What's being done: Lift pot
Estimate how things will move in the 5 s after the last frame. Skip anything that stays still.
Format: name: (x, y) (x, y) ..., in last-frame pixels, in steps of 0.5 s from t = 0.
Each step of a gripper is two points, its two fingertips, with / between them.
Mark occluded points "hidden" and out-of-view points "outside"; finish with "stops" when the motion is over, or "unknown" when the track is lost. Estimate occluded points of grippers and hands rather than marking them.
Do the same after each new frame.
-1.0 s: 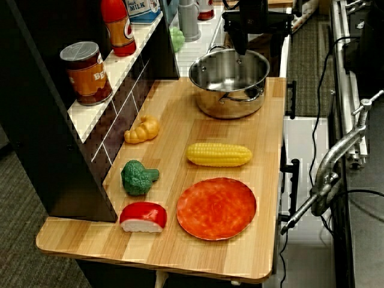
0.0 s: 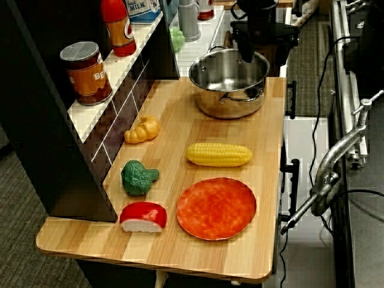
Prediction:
stainless steel pot: (229, 83) (229, 82) (227, 76) (228, 71) (231, 67) (233, 63) (223, 37) (212, 12) (218, 8) (223, 4) (226, 1)
black robot gripper: (248, 62)/(280, 65) (252, 76)/(284, 82) (253, 83)/(286, 91) (254, 85)/(281, 92) (255, 84)/(273, 89) (255, 82)/(264, 85) (254, 50)/(261, 53) (252, 19)/(259, 20) outside outside outside

